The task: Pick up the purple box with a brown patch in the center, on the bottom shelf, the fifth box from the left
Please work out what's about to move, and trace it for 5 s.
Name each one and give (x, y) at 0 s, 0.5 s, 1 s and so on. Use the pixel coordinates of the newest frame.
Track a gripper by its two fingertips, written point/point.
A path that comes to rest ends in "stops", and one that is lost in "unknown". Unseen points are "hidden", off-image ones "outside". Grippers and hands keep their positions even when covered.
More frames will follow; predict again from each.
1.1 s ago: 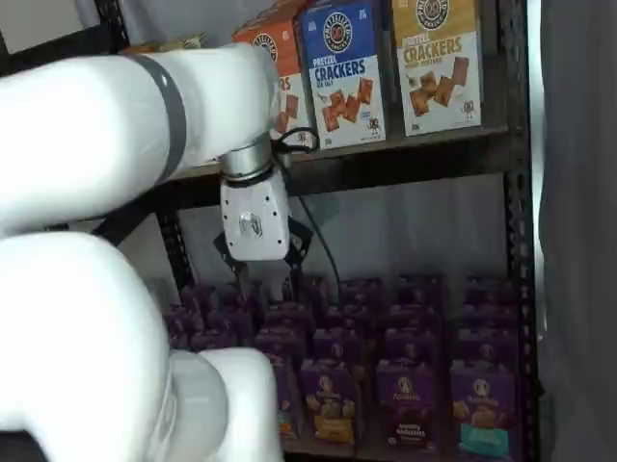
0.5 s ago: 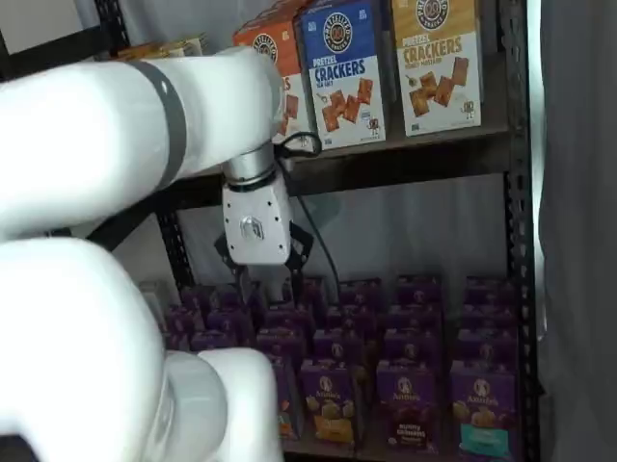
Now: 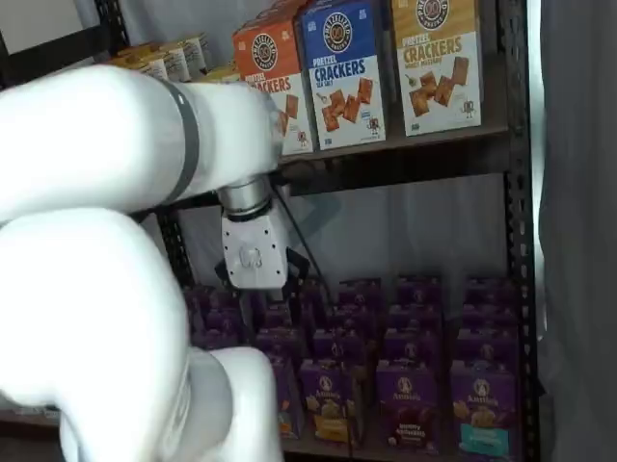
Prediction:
gripper: (249, 315)/(294, 315) (255, 336)/(299, 335) (267, 352)/(310, 352) (285, 366)/(326, 364) (296, 370)/(336, 369) (307, 370)/(346, 369) (322, 372)/(360, 371) (335, 366)/(373, 365) (344, 365)/(382, 365) (356, 363)/(392, 362) (367, 363)/(403, 362)

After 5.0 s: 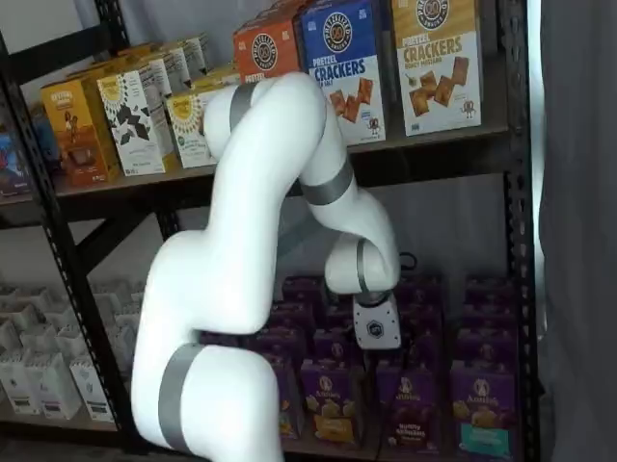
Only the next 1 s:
gripper: (367, 363)/(403, 362) (376, 365)/(412, 363) (381, 356)/(417, 355)

